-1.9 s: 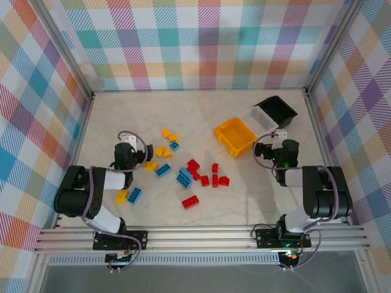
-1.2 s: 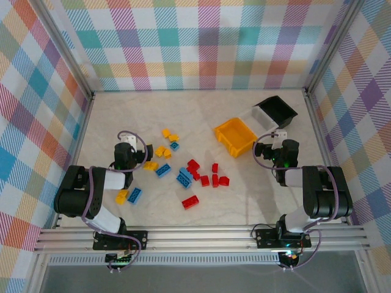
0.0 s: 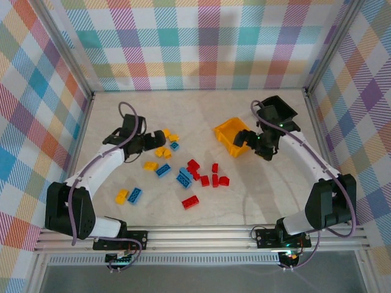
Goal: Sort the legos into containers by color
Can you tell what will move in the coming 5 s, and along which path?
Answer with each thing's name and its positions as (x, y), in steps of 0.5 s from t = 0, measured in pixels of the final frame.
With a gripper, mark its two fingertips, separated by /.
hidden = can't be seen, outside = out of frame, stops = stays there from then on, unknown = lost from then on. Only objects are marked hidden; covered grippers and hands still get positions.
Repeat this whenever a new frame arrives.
yellow bin: (236, 137) (236, 137) (237, 138) (244, 143) (252, 148) (253, 147) (248, 142) (247, 138) stops
white bin: (257, 124) (257, 124) (256, 124) (248, 125) (240, 125) (229, 136) (223, 135) (221, 133) stops
black bin: (277, 112) (277, 112) (272, 111) (251, 106) (230, 102) (206, 125) (197, 129) stops
robot's left gripper: (140, 145)/(160, 139) (139, 153)/(160, 148) (135, 159)/(157, 154) (135, 161)/(156, 156) (137, 161)/(158, 155) (136, 163)/(157, 156) (136, 167)/(157, 159) (137, 166)/(157, 158) (146, 161)/(166, 156) (151, 169)/(171, 164) (145, 174)/(165, 169)
robot's right gripper: (238, 144)/(257, 154) (261, 137)/(272, 150) (259, 132)/(266, 141) (265, 133)/(267, 134) (259, 122)/(261, 122) (238, 122)/(239, 121) (226, 121)/(227, 116) (217, 107)/(227, 97) (222, 133)/(235, 134) (224, 182)/(238, 183) (221, 181)/(232, 182)

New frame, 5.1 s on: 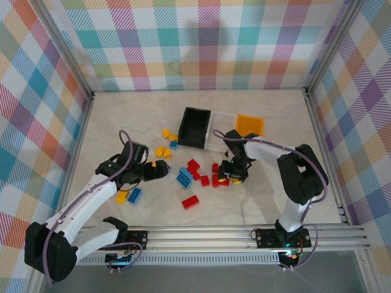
square red brick: (224, 181) (225, 180) (230, 172) (236, 157) (242, 141) (245, 137) (244, 141) hidden hidden hidden hidden
robot's left gripper: (144, 175)/(164, 170) (142, 177)/(163, 171) (143, 177)/(164, 172) (151, 168)/(171, 163) (152, 166)/(172, 162) (151, 167)/(171, 163) (150, 167)/(171, 163) (152, 165)/(172, 161) (151, 166)/(171, 160) (146, 170)/(166, 164) (146, 171)/(167, 165)
robot's right gripper: (221, 181)/(232, 182) (221, 181)/(229, 182) (224, 176)/(231, 177) (243, 133)/(250, 135) (243, 132)/(249, 134) (241, 136)/(248, 138) (238, 131)/(248, 134) (215, 168)/(228, 168) (209, 168)/(221, 168) (209, 166)/(219, 166) (212, 165)/(218, 165)

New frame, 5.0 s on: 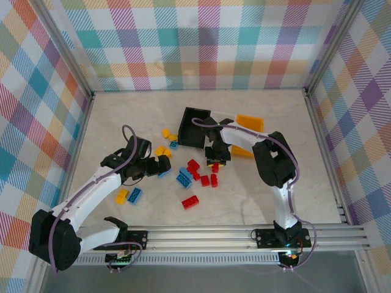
small red brick: (216, 167) (219, 157) (242, 140) (247, 142) (244, 145) stops
long blue brick: (184, 181) (184, 181) (184, 181) (184, 181) (184, 181) (183, 182) (182, 182) (181, 183) (179, 182) (188, 183) (199, 184)
robot's left gripper: (146, 171)/(167, 165) (147, 171)/(167, 165) (156, 169)/(176, 164) (164, 170)/(185, 169) (171, 173)/(190, 180) (175, 173)/(191, 183) (176, 176)/(191, 186) (176, 180)/(190, 188) (175, 181)/(186, 186) (175, 167)/(186, 172) (187, 130)/(198, 133)
robot's right gripper: (212, 165)/(218, 165) (213, 163)/(218, 163) (242, 133)/(246, 134) (245, 141)/(249, 142) (242, 136)/(252, 139) (246, 127)/(259, 131) (246, 131)/(259, 135) (244, 133)/(257, 138) (244, 138)/(257, 143) (243, 140)/(255, 145) (244, 144)/(256, 150)

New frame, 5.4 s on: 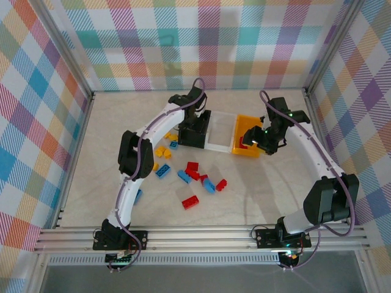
long blue brick: (209, 186) (207, 210) (207, 212) (213, 208) (211, 169) (200, 122) (191, 131) (188, 134) stops
robot's left gripper: (188, 127)/(201, 131) (176, 141)/(190, 143) (157, 160)/(174, 162) (148, 164)/(167, 165) (132, 174)/(152, 171) (136, 175)/(157, 171) (139, 176)/(160, 171) (143, 176)/(163, 171) (154, 172)/(173, 173) (162, 160)/(179, 164) (161, 166)/(174, 170)
robot's right gripper: (246, 144)/(258, 150) (210, 178)/(222, 178) (205, 214)/(216, 208) (209, 211)/(215, 208) (206, 169)/(212, 167) (196, 122)/(202, 122) (191, 124)/(199, 125) (193, 127)/(204, 128) (207, 152)/(217, 153) (211, 156)/(221, 158) (209, 156)/(220, 157)

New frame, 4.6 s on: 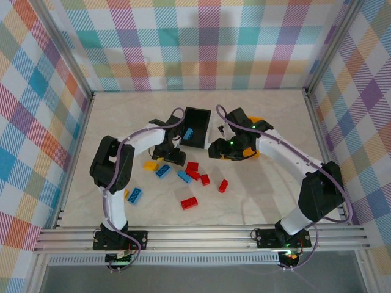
long blue brick: (163, 170) (163, 170) (162, 172) (163, 163) (176, 152) (189, 141) (198, 134) stops
robot's left gripper: (162, 160)/(179, 165) (160, 168)/(172, 172) (161, 174)/(167, 175) (161, 165)/(167, 166) (180, 132)/(186, 132) (188, 129)/(194, 128) (184, 129)/(199, 129) (141, 145)/(159, 140) (131, 168)/(149, 159) stops
robot's right gripper: (211, 156)/(221, 158) (209, 156)/(219, 158) (205, 159)/(216, 160) (208, 158)/(219, 160) (214, 154)/(226, 155) (218, 161)/(230, 161) (209, 168)/(219, 163) (184, 184)/(187, 173) (177, 184)/(178, 172) (177, 183)/(177, 173) (179, 182)/(180, 178)

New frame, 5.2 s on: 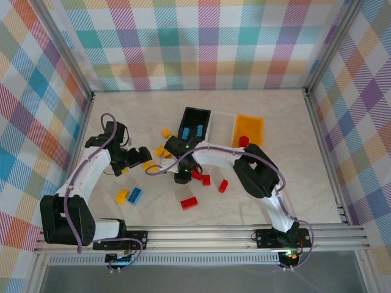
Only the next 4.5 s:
narrow red brick: (223, 186) (223, 186) (223, 186) (223, 186) (223, 186) (223, 186) (224, 184) (237, 158) (244, 140) (242, 139)
robot's left gripper: (128, 170)/(147, 160) (124, 168)/(144, 158) (125, 169)/(145, 159) (129, 172)/(149, 161) (137, 172)/(157, 163) (139, 171)/(159, 163) (139, 171)/(159, 163) (148, 169)/(169, 164) (161, 172)/(181, 175) (169, 178)/(187, 185)
robot's right gripper: (179, 181)/(180, 177) (180, 135)/(182, 131) (190, 126)/(194, 125) (191, 129)/(200, 125) (217, 171)/(229, 171) (217, 180)/(228, 184) (221, 184)/(225, 185) (234, 153)/(238, 154) (243, 140)/(246, 141) (239, 134)/(250, 137)

